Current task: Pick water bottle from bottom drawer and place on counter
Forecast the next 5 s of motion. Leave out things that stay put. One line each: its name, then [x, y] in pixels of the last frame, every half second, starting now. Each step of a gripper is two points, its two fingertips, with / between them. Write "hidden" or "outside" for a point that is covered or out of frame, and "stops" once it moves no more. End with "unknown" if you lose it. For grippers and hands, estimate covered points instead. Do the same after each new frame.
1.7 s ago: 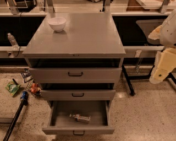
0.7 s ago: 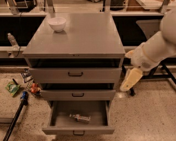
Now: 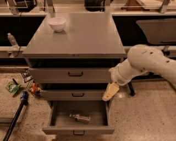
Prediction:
robot gripper: [104, 100]/[109, 70] [101, 104]/[106, 76] [95, 107]/[103, 83] [89, 111]/[98, 90] [84, 116]/[92, 97] [81, 120]/[89, 102] [80, 121]/[87, 105] [79, 123]/[86, 107] [78, 124]/[85, 109] [78, 123]/[83, 110] [79, 120]/[82, 111]

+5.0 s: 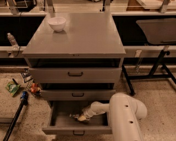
clear plastic water bottle: [80, 118] [80, 118] [81, 116] [84, 115] [86, 116] [88, 116] [88, 113] [88, 111] [86, 110] [84, 107] [81, 100]
robot gripper: [79, 120]/[82, 111] [78, 121]/[82, 114] [80, 120]/[84, 112] [83, 119]/[86, 111] [85, 120]/[88, 112] [87, 121]/[90, 112] [87, 118]/[90, 109] [87, 116]/[89, 106] [86, 115]/[88, 105] [84, 113]/[86, 102] [81, 106]/[84, 94]

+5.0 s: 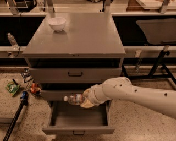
clear plastic water bottle: [81, 100] [83, 93] [84, 85] [86, 74] [87, 59] [87, 50] [85, 40] [81, 33] [78, 30] [78, 31] [79, 33]
robot gripper: [81, 106]/[84, 94] [83, 99]/[85, 86] [85, 91]/[87, 79] [87, 80]/[89, 67] [88, 65]/[89, 53] [88, 56]/[89, 42] [86, 47]/[86, 33] [82, 39]/[82, 26] [79, 36]/[79, 24] [78, 36]/[79, 25] [79, 38]/[80, 27]

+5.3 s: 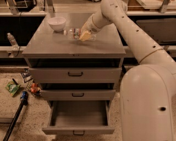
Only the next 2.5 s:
robot gripper: [80, 40]/[82, 29] [81, 40]/[83, 30] [81, 41]/[83, 30] [82, 46]/[87, 23] [84, 45]/[90, 21] [86, 44]/[93, 19]

